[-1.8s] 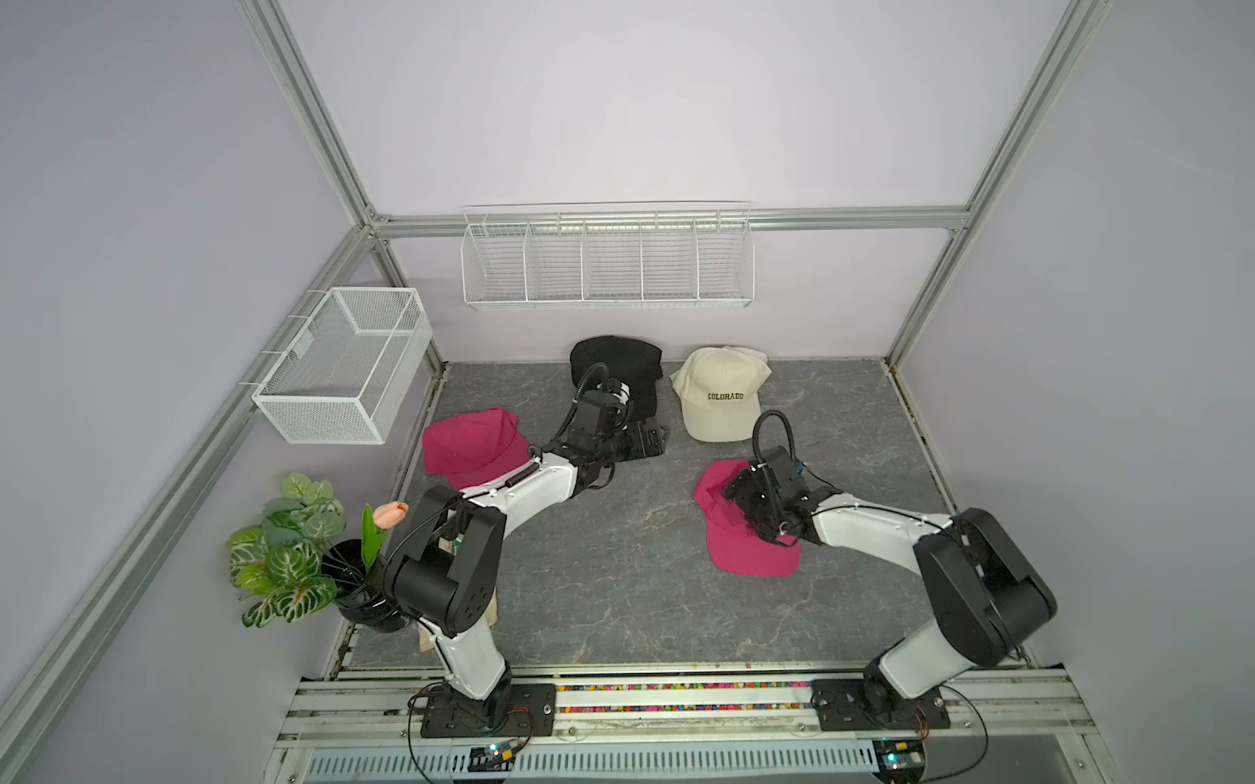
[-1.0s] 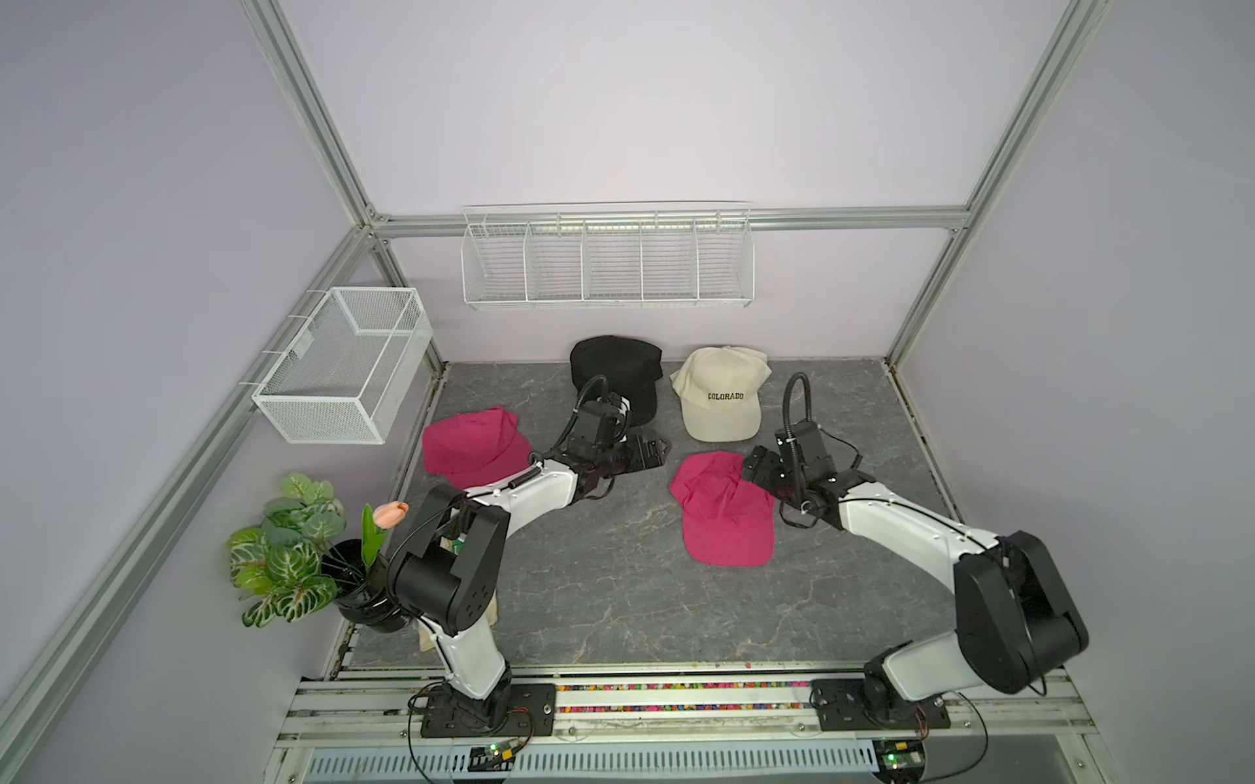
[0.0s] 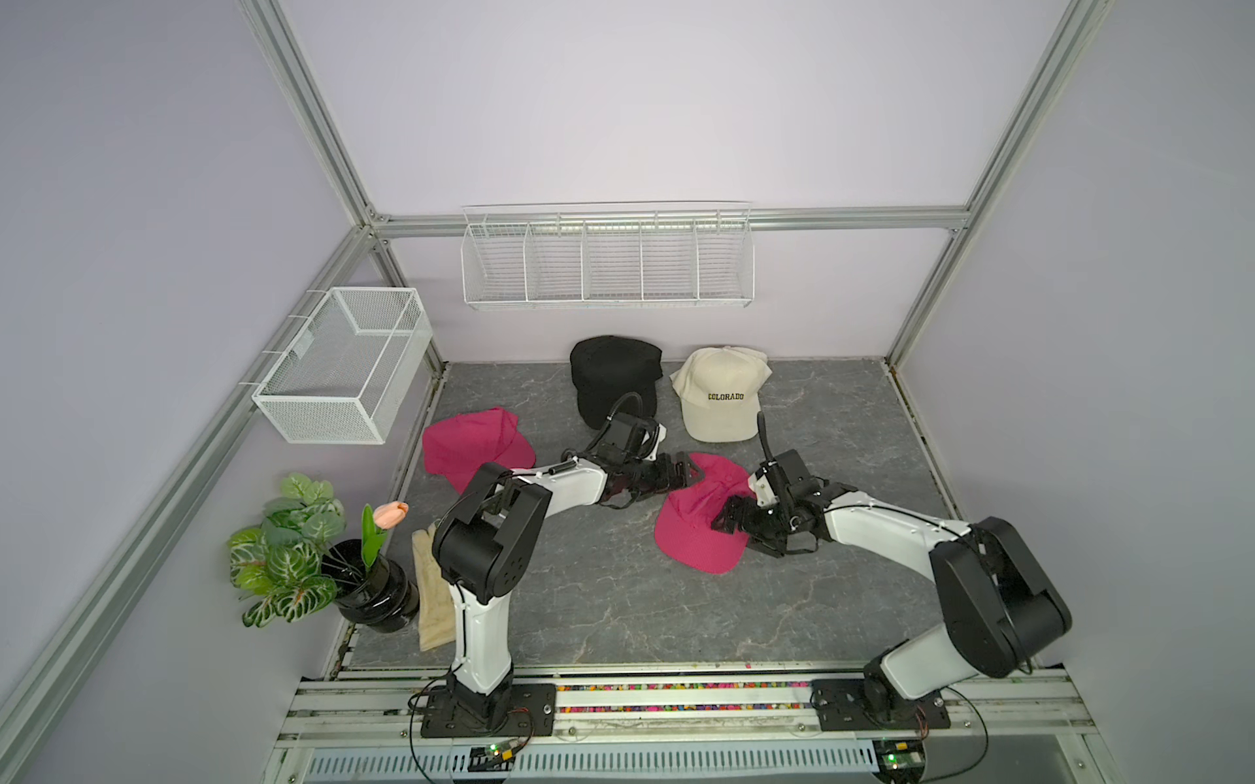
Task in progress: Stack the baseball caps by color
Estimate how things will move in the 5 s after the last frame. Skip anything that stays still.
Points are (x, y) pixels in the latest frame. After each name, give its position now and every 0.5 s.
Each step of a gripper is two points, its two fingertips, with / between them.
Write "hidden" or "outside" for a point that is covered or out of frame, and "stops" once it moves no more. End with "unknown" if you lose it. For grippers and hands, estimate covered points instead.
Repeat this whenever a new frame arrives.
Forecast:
pink baseball cap: (704, 514) (708, 512) (711, 512) (715, 502) (720, 456) (710, 426) (700, 396) (694, 434) (688, 471) (684, 494) (683, 494)
robot's left gripper: (668, 487)/(703, 476) (632, 473)/(670, 462) (613, 472)/(653, 460) (613, 472)/(649, 454) (628, 477)/(657, 457) (646, 459)/(667, 441) (671, 434)/(679, 424) (655, 425)/(656, 425) (649, 475)/(650, 474) (645, 488)/(647, 487) (645, 489)/(646, 489)
robot's right gripper: (713, 526)/(745, 543) (737, 484)/(774, 489) (713, 490)/(751, 489) (734, 481)/(735, 482) (744, 426)/(745, 427) (751, 387)/(751, 387) (727, 382)/(726, 383) (763, 397)/(776, 423) (763, 433)/(786, 450) (725, 480)/(750, 495) (713, 484)/(723, 493)

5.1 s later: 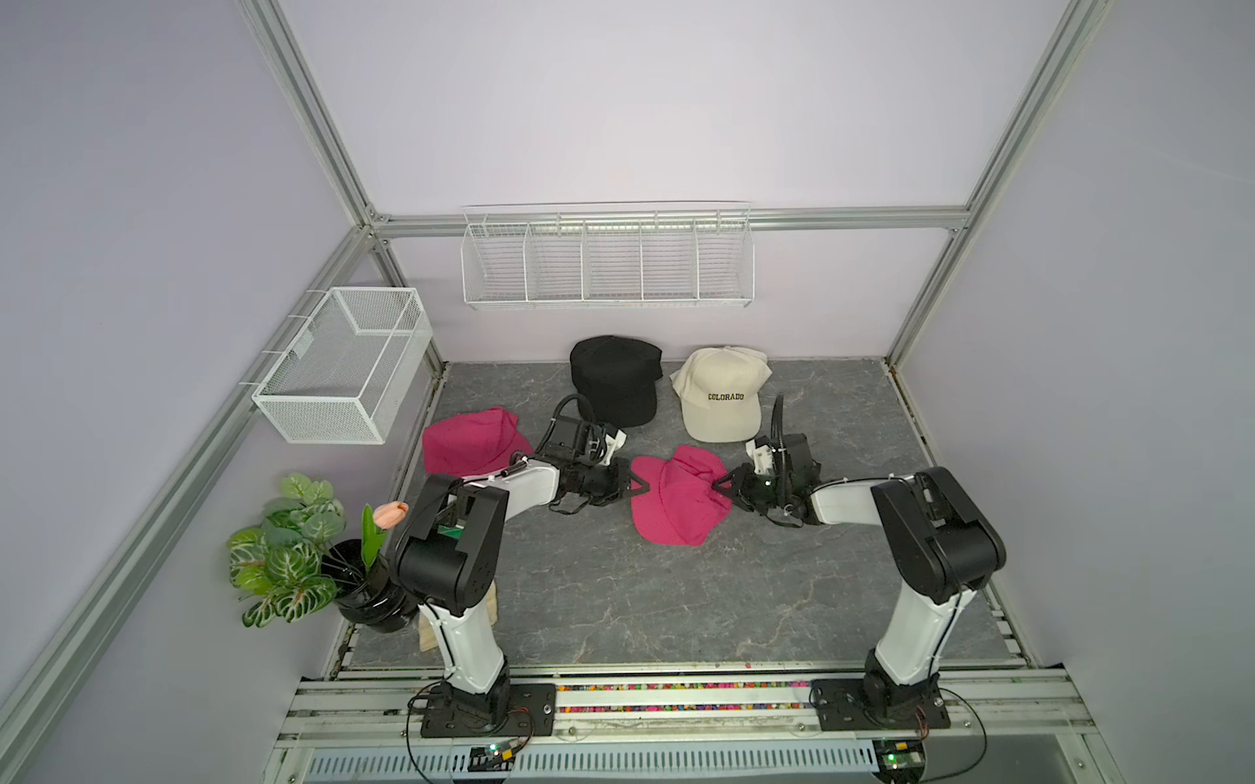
pink baseball cap: (682, 494) (690, 465) (685, 470) (679, 476) (675, 476) (678, 455) (697, 465) (696, 493) (682, 501) stops
robot's left gripper: (645, 490)/(647, 490) (644, 466)/(646, 466) (640, 475)/(642, 474) (639, 476)/(641, 475) (638, 477)/(639, 476) (644, 465)/(645, 464) (607, 479)/(632, 462) (514, 495)/(553, 463) (500, 509)/(538, 474) (513, 505)/(551, 472) (521, 495)/(558, 463)
robot's right gripper: (712, 485)/(717, 490) (739, 439)/(740, 440) (736, 440)/(745, 452) (712, 469)/(735, 492) (711, 456)/(712, 457) (707, 426)/(708, 426) (703, 435)/(704, 435) (701, 474)/(701, 471) (680, 478)/(681, 475) (669, 454)/(685, 435) (682, 433)/(713, 417)

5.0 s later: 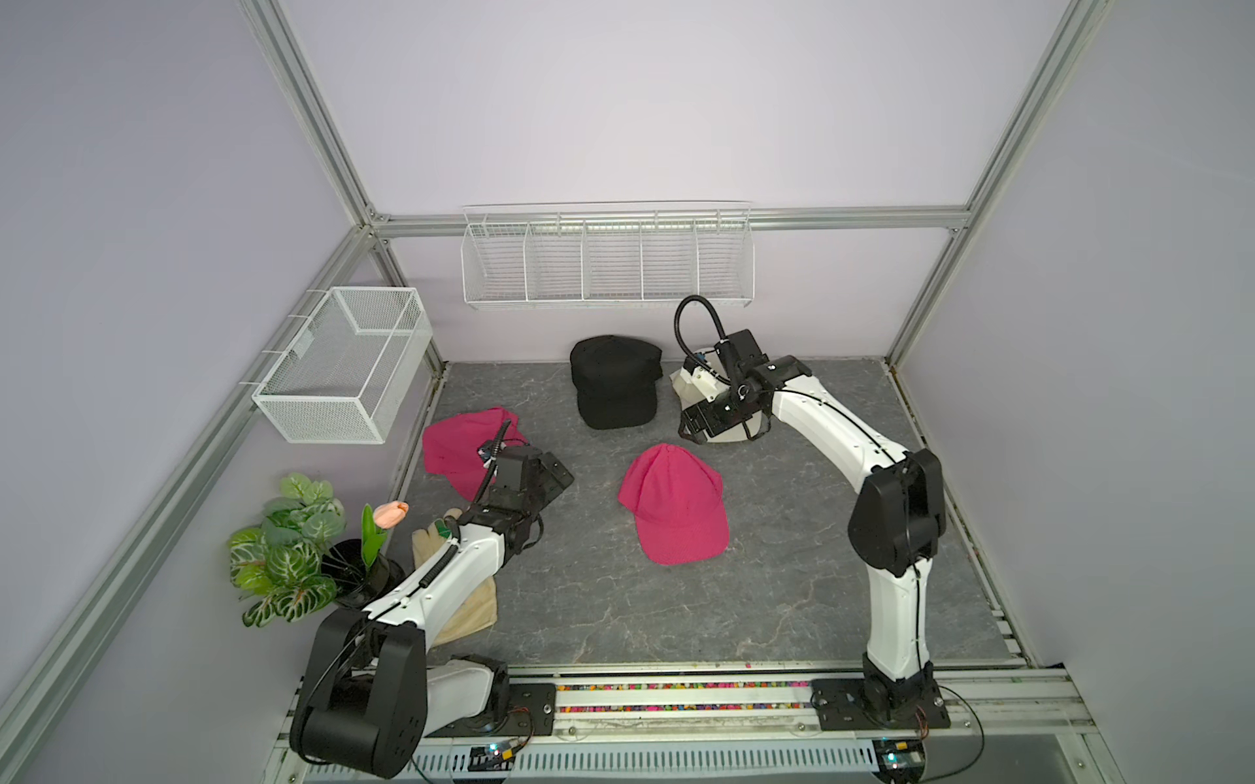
pink baseball cap: (477, 453) (477, 453) (477, 453) (475, 451) (474, 438) (481, 422) (510, 408) (554, 397) (632, 387) (676, 390) (710, 401)
robot's left gripper: (521, 496)/(558, 465) (519, 487)/(552, 452) (511, 488)/(532, 449) (511, 485)/(521, 448) (504, 469)/(505, 466) (512, 442)/(512, 440) (526, 429)/(527, 428) (549, 430)/(550, 429) (606, 417)/(607, 417) (639, 421)/(639, 422) (663, 434)/(663, 435)
robot's right gripper: (681, 434)/(711, 418) (718, 412)/(757, 404) (746, 403)/(785, 405) (751, 397)/(790, 399) (753, 395)/(792, 397) (759, 400)/(797, 405) (762, 399)/(800, 406) (758, 398)/(794, 405) (756, 390)/(782, 401) (763, 385)/(771, 402) (761, 394)/(764, 404)

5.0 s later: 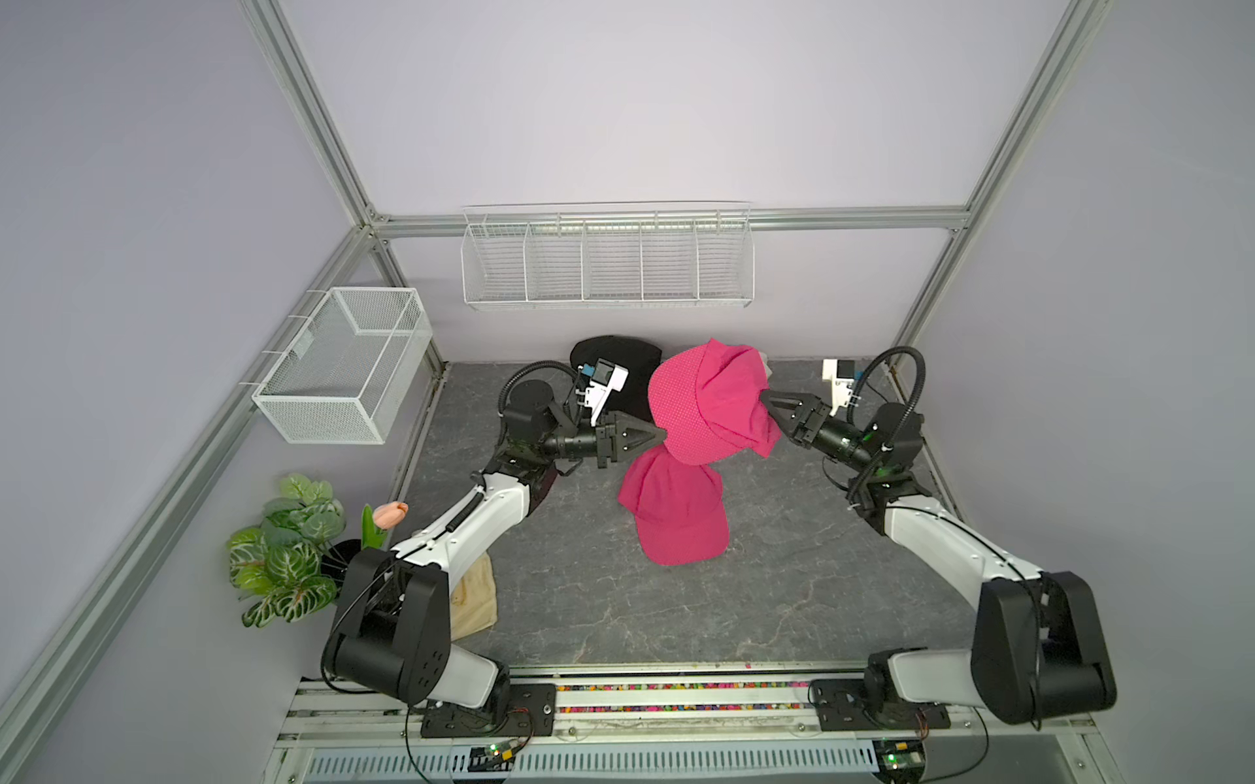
pink baseball cap: (712, 402) (720, 402) (694, 398) (714, 408) (718, 407) (721, 406) (720, 406) (731, 425) (770, 450) (807, 456) (812, 460)
robot's left gripper: (663, 434)/(663, 435) (664, 435)/(664, 436) (652, 423)/(653, 424) (664, 435)/(664, 435) (675, 437)/(675, 438) (665, 434)/(665, 434) (664, 433)/(664, 434) (657, 430)/(658, 430) (666, 459)/(696, 463) (744, 514)/(779, 540) (731, 548)/(764, 572)
robot's right gripper: (760, 394)/(764, 404) (762, 396)/(758, 394) (770, 421)/(777, 402) (762, 406)/(772, 413) (760, 398)/(759, 402) (768, 398)/(766, 396) (761, 405)/(761, 404) (771, 417)/(772, 416) (787, 408)/(787, 408) (829, 414)/(830, 414) (825, 421)/(826, 422)

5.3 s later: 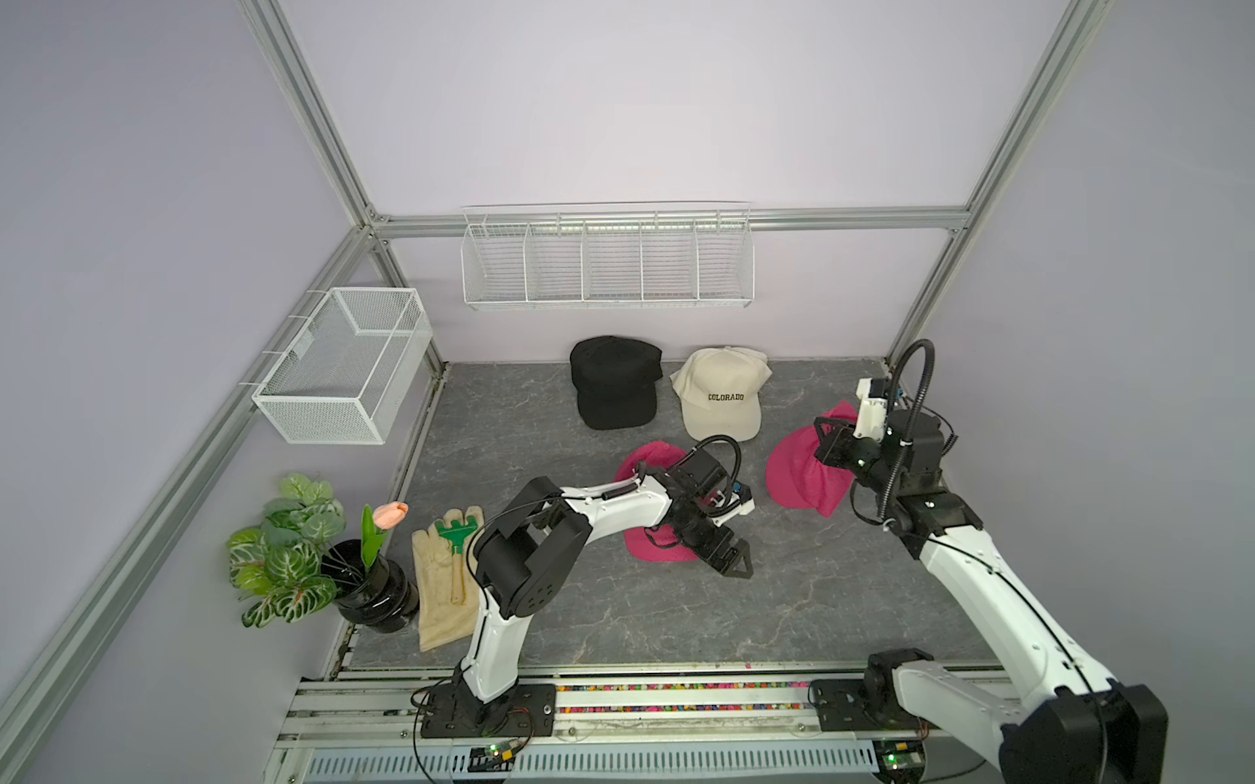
pink baseball cap: (816, 463) (749, 461) (692, 502) (680, 503) (671, 504) stops
robot's left gripper: (717, 553)/(749, 575) (690, 506)/(720, 529) (525, 478)/(569, 456) (517, 482)/(561, 457) (506, 477)/(552, 453) (565, 481)/(605, 466) (608, 522)/(644, 511) (619, 522)/(652, 511) (610, 524)/(647, 514) (478, 487)/(529, 465) (469, 480)/(519, 470)
robot's right gripper: (815, 420)/(816, 420) (748, 424)/(749, 423) (694, 464)/(694, 462) (667, 473)/(665, 468) (657, 453)/(662, 424) (704, 447)/(730, 431) (710, 508)/(736, 509) (690, 517)/(715, 519) (689, 503)/(716, 504) (807, 457)/(850, 465) (817, 467)/(860, 469)

